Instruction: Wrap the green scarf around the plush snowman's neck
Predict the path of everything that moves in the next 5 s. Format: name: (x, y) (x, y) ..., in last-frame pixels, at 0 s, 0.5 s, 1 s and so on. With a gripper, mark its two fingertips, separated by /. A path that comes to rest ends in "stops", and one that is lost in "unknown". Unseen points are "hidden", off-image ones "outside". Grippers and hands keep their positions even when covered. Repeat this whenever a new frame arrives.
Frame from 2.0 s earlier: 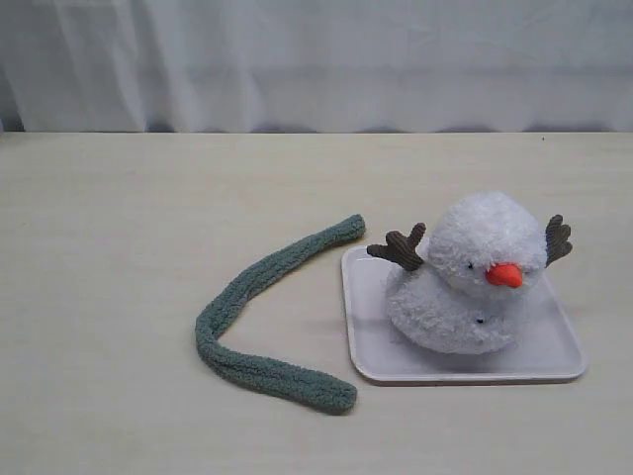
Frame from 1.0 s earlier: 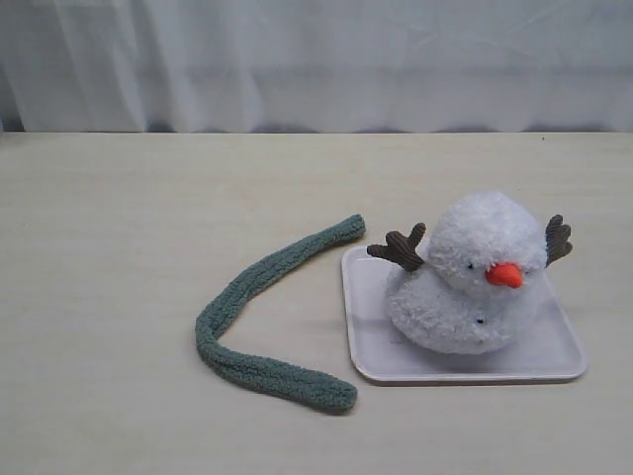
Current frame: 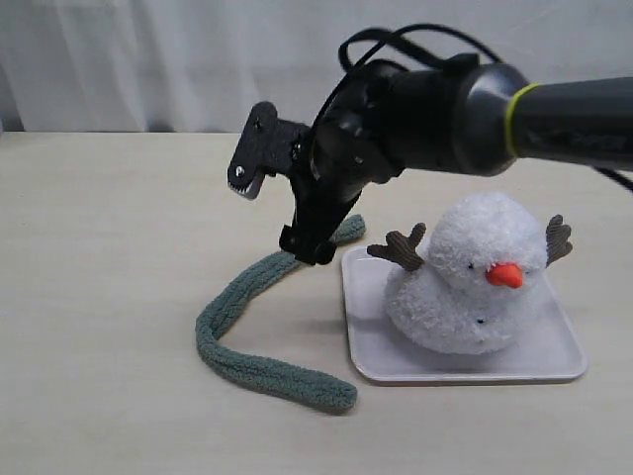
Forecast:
green scarf: (273, 319) (273, 319) (273, 319) (275, 320) (276, 314) (307, 248) (405, 89) (494, 94) (536, 135) (561, 225) (495, 227)
robot's right gripper: (300, 241)/(327, 161) (296, 275)/(301, 198) (301, 270)/(293, 196) (307, 255)/(307, 242) (302, 248)/(303, 244) (316, 113)/(317, 109) outside (569, 17)/(573, 10) outside outside (538, 97)/(541, 90)

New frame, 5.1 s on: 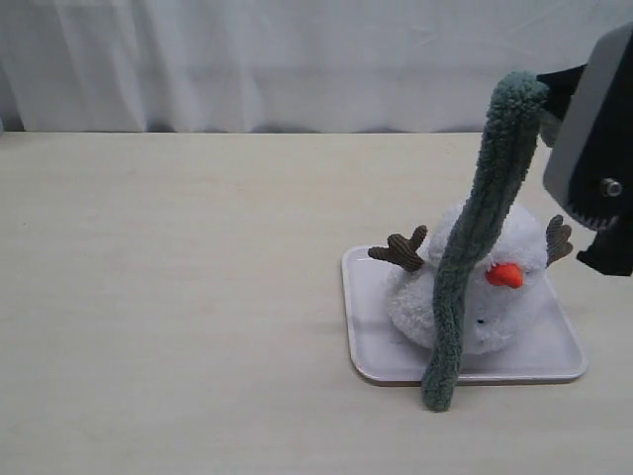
green scarf: (477, 223) (435, 213) (425, 231) (431, 236) (454, 226) (463, 223) (469, 239) (471, 256) (462, 252) (432, 245) (433, 245)
white plush snowman: (470, 275) (470, 275) (470, 275) (470, 275) (470, 275) (470, 275) (470, 275) (471, 274) (470, 273) (443, 269) (445, 269)
white tray: (462, 315) (462, 315) (462, 315) (462, 315) (462, 315) (462, 315) (462, 315) (462, 315) (460, 315) (439, 315) (439, 315)
robot's right gripper: (533, 90)/(536, 83) (473, 84)/(475, 77) (521, 68)/(525, 62) (523, 103)/(526, 99) (595, 109)/(599, 105) (581, 154)/(585, 151) (559, 256)/(562, 253) (554, 274)/(558, 271) (543, 277)/(554, 272) (508, 261)/(559, 236) (514, 180)/(549, 166)

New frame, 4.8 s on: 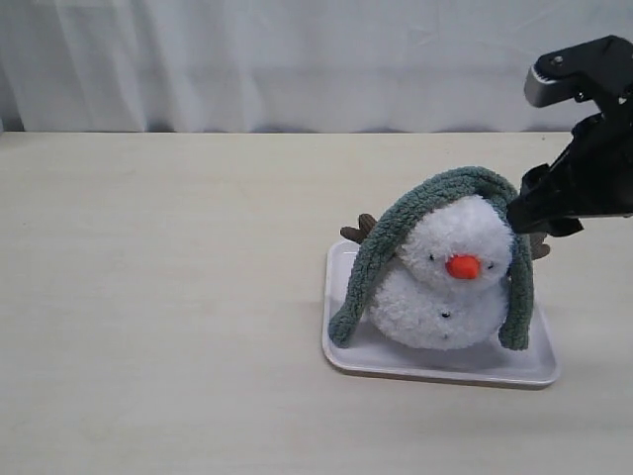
robot's left gripper: outside outside outside outside outside (182, 116)/(182, 116) (387, 160)/(404, 219) (399, 180)/(417, 236) (402, 216)/(405, 224) (399, 193)/(399, 193) (404, 178)/(404, 178)
robot's right gripper: (508, 222)/(562, 199) (557, 119)/(562, 117) (605, 83)/(611, 81) (594, 112)/(600, 110) (549, 164)/(553, 162) (500, 136)/(504, 134) (488, 149)/(492, 147) (477, 166)/(481, 164) (468, 200)/(471, 198) stops

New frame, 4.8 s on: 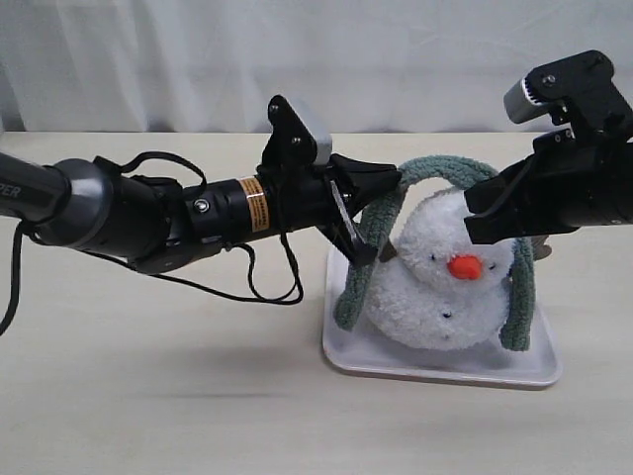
green scarf: (436, 237) (450, 257) (455, 265) (455, 266) (453, 266) (452, 262) (452, 262) (452, 262) (452, 261) (454, 257) (456, 257)
robot's left gripper: (394, 178)/(394, 179) (404, 206)/(405, 207) (394, 236)/(395, 236) (404, 218)/(404, 218) (401, 208)/(421, 246) (382, 168)/(406, 207) (343, 148)/(356, 159) (130, 99)/(130, 99) (363, 208)/(385, 237) (411, 211)/(414, 215) (419, 216)/(419, 216)
robot's right gripper: (469, 199)/(472, 197) (469, 197)/(473, 196) (471, 194)/(475, 193) (471, 194)/(474, 192) (471, 194)/(474, 192) (471, 194)/(474, 192) (468, 186)/(471, 184) (507, 116)/(511, 114) (537, 87)/(542, 86) (537, 88)/(541, 86) (533, 94)/(538, 92)

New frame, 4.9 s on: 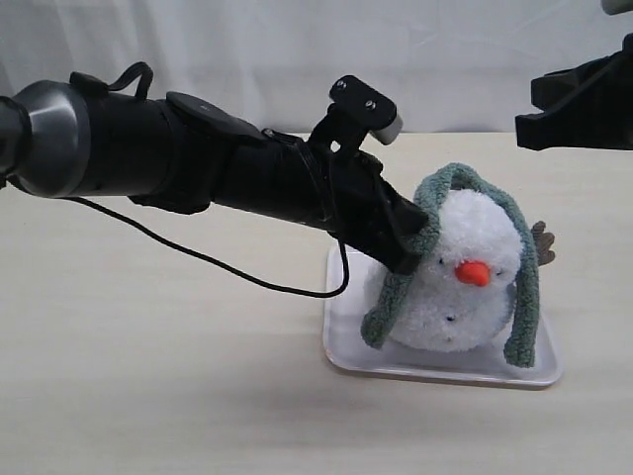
green scarf: (456, 255) (454, 266) (453, 276) (452, 280) (452, 280) (452, 280) (454, 275) (466, 256) (454, 265) (456, 248) (467, 273)
robot's left gripper: (426, 222)/(426, 222) (412, 241)/(413, 241) (398, 270)/(398, 270) stops
robot's right gripper: (536, 89)/(541, 88) (519, 116)/(524, 115) (494, 150)/(498, 148) (502, 231)/(536, 219) (530, 260)/(564, 246) (515, 296)/(547, 283) (524, 268)/(527, 266) (555, 220)/(560, 218) (530, 257)/(534, 256) (531, 204)/(535, 202) (544, 244)/(548, 242)

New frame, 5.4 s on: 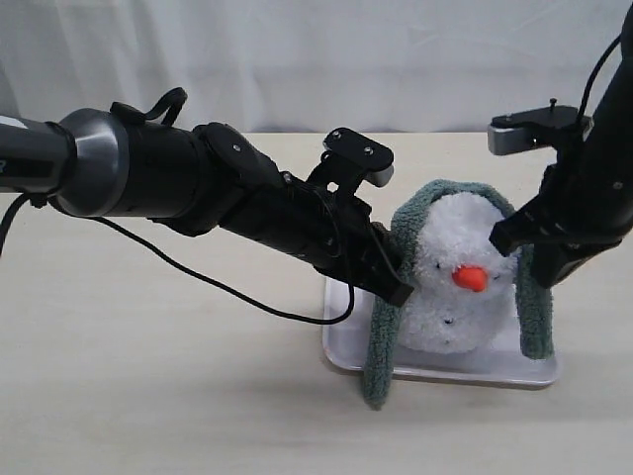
green scarf: (455, 278) (450, 276) (450, 276) (446, 280) (450, 282) (450, 286) (449, 290) (451, 285) (455, 280) (453, 280) (447, 280)
robot's left gripper: (397, 267)/(397, 268) (397, 268)/(398, 268) (398, 269)/(398, 269) (398, 270)/(398, 270) (400, 275)/(401, 275) (401, 286)/(401, 286) (403, 293)/(403, 293) (417, 262)/(423, 267) (377, 187)/(393, 205) (441, 214)/(441, 214) (424, 230)/(424, 230)
robot's right gripper: (534, 278)/(538, 277) (539, 327)/(543, 325) (511, 305)/(553, 290) (517, 339)/(521, 337) (516, 327)/(520, 325) (486, 207)/(490, 206) (467, 215)/(471, 214) (470, 223)/(474, 222) stops

